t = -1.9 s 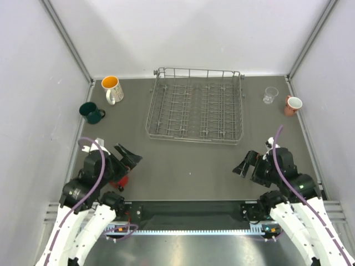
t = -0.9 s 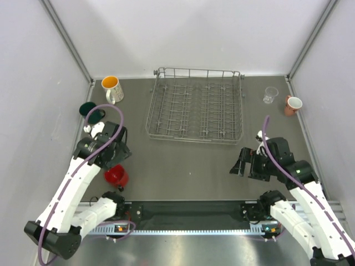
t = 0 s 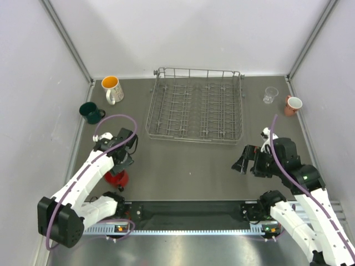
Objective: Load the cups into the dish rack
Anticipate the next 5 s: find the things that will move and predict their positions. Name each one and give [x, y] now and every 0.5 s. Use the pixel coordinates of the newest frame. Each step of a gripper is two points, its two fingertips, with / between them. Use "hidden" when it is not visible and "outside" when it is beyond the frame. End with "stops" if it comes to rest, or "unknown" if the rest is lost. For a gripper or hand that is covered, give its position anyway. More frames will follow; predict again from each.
red mug: [116, 177] [116, 177] [118, 170] [144, 145] [171, 114] [195, 105] [200, 104] [204, 104] [205, 107] [211, 109] [214, 101]
robot's left gripper: [115, 173]/[125, 166] [120, 173]/[124, 170] [125, 167]/[125, 167] [141, 132]/[141, 132] [167, 105]/[167, 105] [189, 98]/[189, 98] [196, 97]/[196, 97] [196, 99]/[196, 99] [195, 102]/[193, 99] [167, 126]/[166, 117] [135, 126]/[141, 121]
robot's right gripper: [233, 166]/[250, 169] [234, 168]/[251, 172] [235, 170]/[253, 170] [231, 165]/[247, 165] [220, 140]/[231, 145] [207, 119]/[211, 125] [194, 119]/[198, 122] [197, 119]/[199, 121] [198, 120]/[198, 120] [207, 126]/[208, 126] [210, 111]/[212, 111]

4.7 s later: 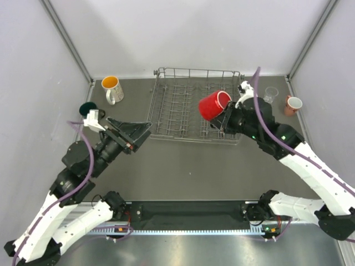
red mug: [215, 106] [214, 97] [212, 87] [212, 85] stops
robot's left gripper: [150, 131]/[152, 122] [127, 131]/[137, 129] [114, 133]/[127, 134] [109, 136]/[124, 135] [105, 138]/[120, 137] [106, 139]/[120, 137] [107, 139]/[119, 136] [102, 135]/[117, 129] [120, 134]/[135, 124] [117, 129]/[127, 118] [105, 115]/[111, 108]
robot's right gripper: [212, 121]/[214, 121] [210, 105]/[211, 105] [212, 97]/[213, 97] [213, 92]/[214, 92] [212, 92]/[213, 93] [211, 93]/[212, 93] [206, 91]/[215, 92] [211, 89]/[223, 91] [209, 132]/[223, 131] [229, 144]/[244, 142] [231, 153]/[245, 150]

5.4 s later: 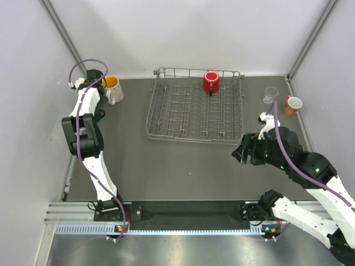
dark green mug: [91, 112] [91, 112] [93, 112] [95, 112] [106, 110] [133, 97] [167, 96] [184, 95] [188, 94] [187, 93] [185, 95]
robot's left gripper: [96, 112]/[101, 106] [98, 113]/[102, 107] [96, 117]/[99, 113] [97, 116]/[99, 115] [106, 116]/[108, 114] [131, 104]/[132, 101] [156, 103]/[156, 101] [175, 106]/[175, 104] [180, 107]/[180, 106] [181, 108]/[181, 106] [179, 111]/[179, 110]
robot's right gripper: [233, 153]/[248, 152] [233, 151]/[248, 151] [234, 150]/[248, 150] [233, 150]/[248, 150] [224, 143]/[241, 142] [203, 121]/[216, 124] [184, 112]/[188, 124] [179, 104]/[178, 114] [184, 105]/[183, 111] [184, 105]/[184, 106] [183, 108]/[183, 109]

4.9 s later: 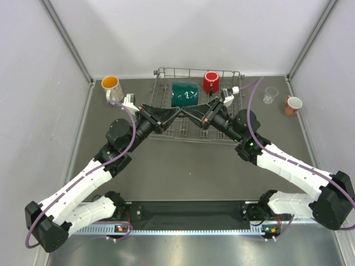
dark green mug: [185, 95] [185, 95] [196, 97] [208, 102] [220, 98] [226, 92] [228, 85] stops
robot's left gripper: [179, 111]/[179, 109] [177, 121]/[178, 114] [167, 128]/[169, 121] [150, 128]/[158, 123] [128, 138]/[141, 136] [112, 145]/[127, 143] [100, 143]/[116, 140] [99, 141]/[116, 138] [99, 141]/[116, 138] [95, 142]/[111, 138] [100, 139]/[115, 134]
robot's right gripper: [183, 108]/[183, 108] [184, 107]/[184, 107] [192, 109]/[194, 109] [211, 114]/[212, 114] [222, 107]/[223, 107] [225, 99]/[226, 99] [226, 92]/[227, 92] [226, 90]/[228, 90] [226, 93]/[227, 93] [221, 86]/[232, 88] [224, 86]/[239, 89]

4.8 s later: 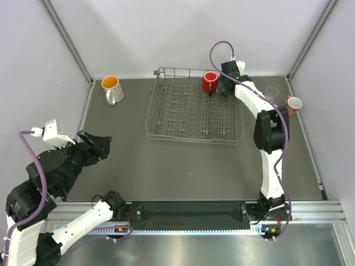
white floral mug with orange interior: [113, 90] [113, 90] [113, 90] [113, 90] [113, 90] [113, 90] [113, 90] [113, 90] [114, 93] [115, 95] [116, 96]
robot's left gripper: [95, 141]/[110, 136] [116, 127]/[133, 123] [147, 98]/[163, 94] [130, 78]/[144, 73] [121, 81]/[133, 80] [113, 77]/[123, 76] [110, 83]/[120, 81] [113, 84]/[118, 83] [116, 84]/[117, 84] [115, 87]/[117, 86] [113, 85]/[114, 84]
robot's right gripper: [222, 92]/[235, 94] [230, 92]/[247, 95] [238, 121]/[256, 124] [233, 141]/[250, 142] [231, 153]/[247, 154] [230, 156]/[246, 159] [230, 156]/[246, 158] [230, 155]/[246, 158] [231, 155]/[247, 157] [231, 151]/[247, 153] [230, 150]/[245, 152]

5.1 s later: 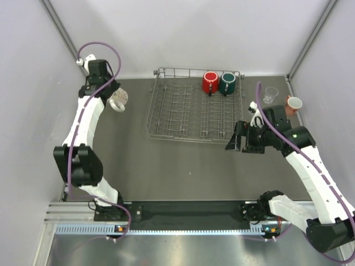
white floral mug with orange interior: [116, 96] [134, 92] [141, 95] [140, 102] [140, 104] [134, 100] [133, 109] [144, 99] [155, 78] [166, 77] [180, 81]
robot's left gripper: [113, 86]/[114, 85] [124, 82]/[124, 81] [128, 88]/[128, 87] [126, 96]/[126, 95] [126, 98]/[126, 98] [122, 96]/[121, 96] [120, 110]/[120, 109] [119, 128]/[116, 117] [104, 142]/[114, 134] [103, 145]/[119, 138] [102, 144]/[120, 137]
robot's right gripper: [227, 148]/[242, 150] [204, 124]/[214, 128] [168, 124]/[173, 125] [150, 125]/[155, 126] [140, 120]/[144, 121] [137, 116]/[138, 116] [138, 123]/[138, 123] [149, 116]/[151, 116] [159, 90]/[162, 89] [167, 87]/[170, 86] [181, 88]/[184, 88]

